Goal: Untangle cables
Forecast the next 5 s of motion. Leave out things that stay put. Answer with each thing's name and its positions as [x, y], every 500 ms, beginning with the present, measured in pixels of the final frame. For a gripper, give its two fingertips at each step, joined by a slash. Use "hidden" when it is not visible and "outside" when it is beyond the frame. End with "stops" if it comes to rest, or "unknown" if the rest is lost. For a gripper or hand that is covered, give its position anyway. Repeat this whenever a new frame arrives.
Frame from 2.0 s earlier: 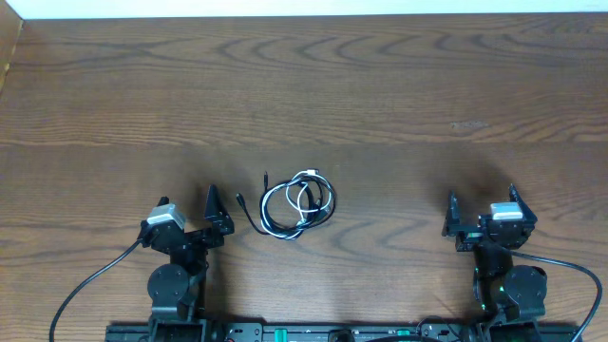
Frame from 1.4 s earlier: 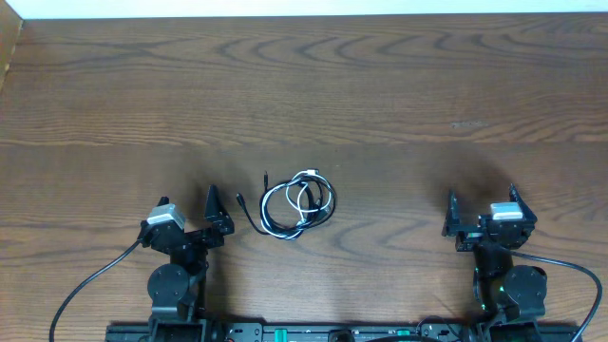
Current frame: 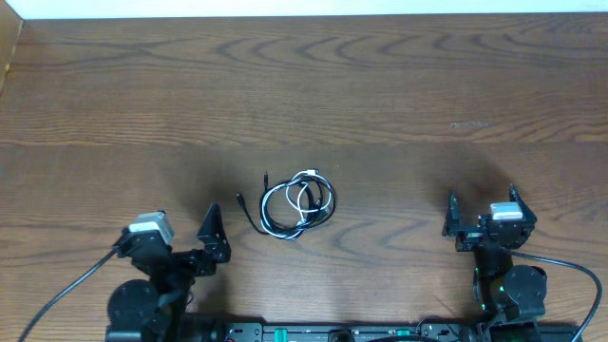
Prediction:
black cable: [296, 206] [296, 206] [296, 206] [296, 206] [296, 206] [296, 206] [298, 206] [306, 207] [315, 208] [321, 208] [321, 208]
white cable: [295, 203] [295, 203] [295, 203] [295, 203] [295, 203] [295, 203] [297, 203] [305, 204] [312, 205] [318, 205] [318, 205]
robot's left gripper: [165, 211]/[216, 206] [198, 200]/[246, 194] [220, 214]/[262, 199] [245, 195]/[247, 194] [235, 192]/[245, 189] [230, 205]/[254, 198] [232, 204]/[254, 198] [243, 203]/[252, 201] [255, 203]/[273, 201] [252, 202]/[279, 199] [252, 202]/[279, 199]

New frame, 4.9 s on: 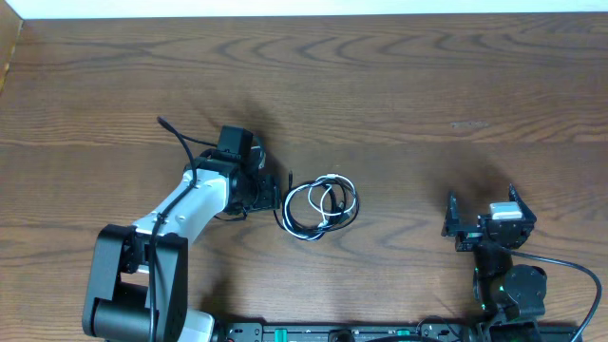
robot's left gripper: [252, 202]/[279, 199] [252, 202]/[279, 199] [252, 202]/[279, 199] [252, 202]/[279, 199] [256, 202]/[273, 200] [263, 201]/[266, 201] [250, 201]/[280, 199] stops

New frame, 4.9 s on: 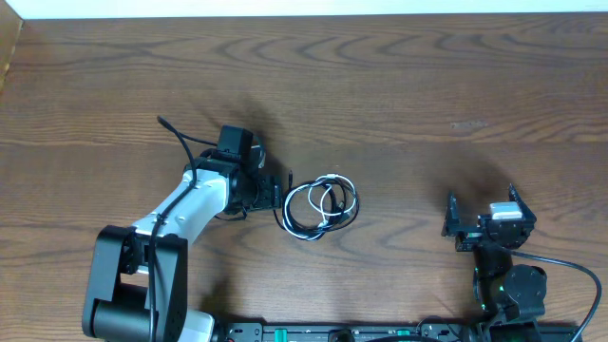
robot's left gripper: [250, 201]/[281, 198] [250, 201]/[281, 198] [250, 201]/[281, 198] [249, 185]/[281, 183] [241, 185]/[272, 183] [258, 185]/[259, 185] [269, 204]/[283, 205] [281, 210]/[301, 212] stops
robot's right gripper: [452, 192]/[507, 189] [452, 192]/[507, 189] [452, 192]/[507, 189] [452, 192]/[507, 189] [450, 192]/[505, 188] [428, 201]/[476, 188] [424, 178]/[472, 164] [387, 185]/[419, 181] [380, 185]/[405, 191] [366, 191]/[397, 200] [359, 191]/[397, 199]

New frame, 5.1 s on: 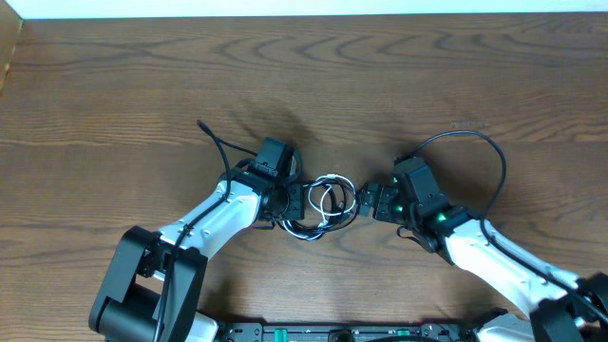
black cable: [321, 208] [325, 210] [329, 211] [341, 231] [355, 248] [360, 256] [360, 264] [360, 268] [358, 267] [359, 261] [362, 256]
white cable: [318, 205] [325, 204] [333, 204] [348, 224] [363, 247] [369, 261] [370, 268] [369, 271] [367, 274] [364, 273] [362, 271]
robot's left gripper: [283, 208]/[304, 208] [294, 210]/[304, 211] [307, 193]/[309, 194] [328, 203]/[329, 204] [346, 222]/[346, 224] [351, 230]/[350, 233] [352, 234]/[351, 236] [352, 239]/[352, 241] [352, 240]/[352, 242] stops
robot's right gripper: [359, 194]/[397, 202] [359, 194]/[397, 203] [363, 190]/[391, 189] [386, 184]/[411, 184] [397, 201]/[415, 209] [381, 214]/[399, 224] [368, 220]/[385, 233] [347, 221]/[364, 237] [340, 226]/[347, 232] [372, 219]/[372, 219] [421, 222]/[421, 222]

